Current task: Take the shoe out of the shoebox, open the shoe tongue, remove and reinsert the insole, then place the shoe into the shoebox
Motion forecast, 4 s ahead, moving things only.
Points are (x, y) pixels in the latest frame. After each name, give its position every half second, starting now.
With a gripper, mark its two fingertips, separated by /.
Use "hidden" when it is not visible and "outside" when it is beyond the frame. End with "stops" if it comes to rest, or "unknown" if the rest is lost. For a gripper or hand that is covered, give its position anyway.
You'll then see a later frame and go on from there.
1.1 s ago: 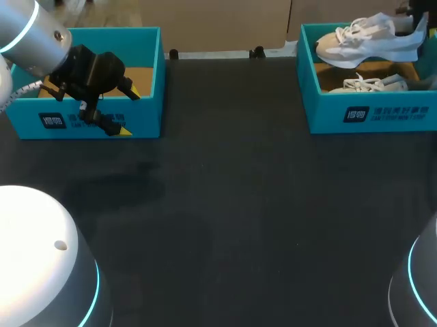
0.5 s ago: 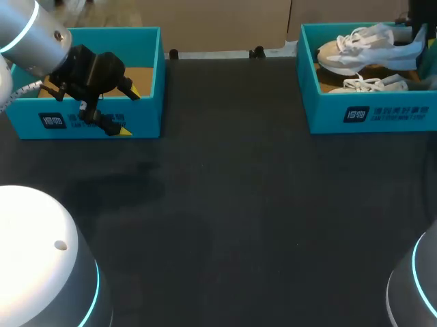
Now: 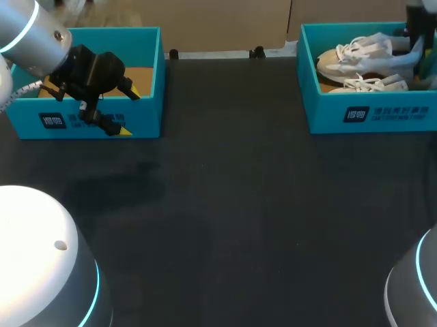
robot's left gripper: (136, 101)/(129, 133) (136, 101)/(129, 133) (136, 101)/(129, 133) (136, 101)/(129, 133) (136, 101)/(129, 133) (132, 93)/(129, 125) (121, 70)/(135, 95) (108, 64)/(136, 80) (93, 75)/(130, 78)
robot's right gripper: (420, 56)/(424, 56) (418, 64)/(423, 63) (415, 64)/(429, 62) (409, 58)/(431, 55) (405, 53)/(433, 50) (404, 50)/outside (407, 50)/outside (408, 53)/outside (400, 61)/(436, 58)

